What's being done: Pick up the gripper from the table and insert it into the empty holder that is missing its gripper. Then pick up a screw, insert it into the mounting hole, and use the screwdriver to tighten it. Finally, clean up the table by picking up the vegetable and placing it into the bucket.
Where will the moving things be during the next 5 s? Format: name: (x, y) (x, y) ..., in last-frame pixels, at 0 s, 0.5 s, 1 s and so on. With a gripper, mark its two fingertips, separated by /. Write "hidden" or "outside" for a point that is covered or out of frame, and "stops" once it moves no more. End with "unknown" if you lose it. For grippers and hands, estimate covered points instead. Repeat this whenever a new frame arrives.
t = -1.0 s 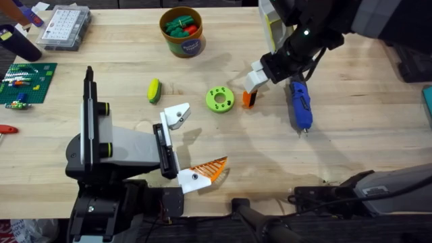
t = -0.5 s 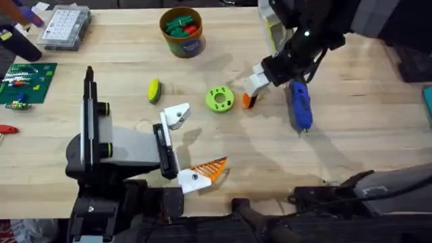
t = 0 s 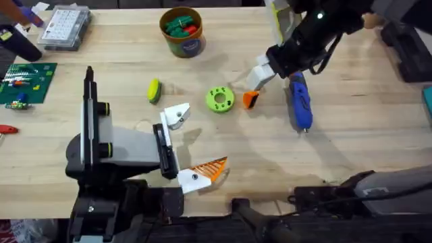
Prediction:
orange gripper finger piece: (250, 99) (250, 99) (250, 99) (250, 99) (250, 99) (250, 99) (250, 99) (249, 100) (250, 99) (252, 86) (251, 62)
robot's right gripper: (257, 88)/(285, 76) (249, 93)/(277, 82) (244, 93)/(272, 81) (241, 98)/(269, 87) (239, 99)/(267, 91) (240, 98)/(268, 90) (240, 104)/(264, 96) (252, 100)/(252, 100) (252, 100)/(252, 100) (255, 84)/(255, 84) (255, 69)/(255, 69)

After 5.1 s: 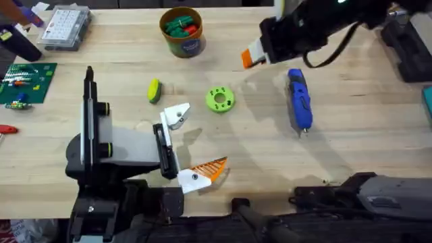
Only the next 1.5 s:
orange gripper finger piece: (250, 57) (230, 43) (229, 62) (228, 74)
robot's right gripper: (255, 60)/(255, 60) (233, 47)/(233, 47) (232, 57)/(232, 57) (233, 96)/(233, 96)

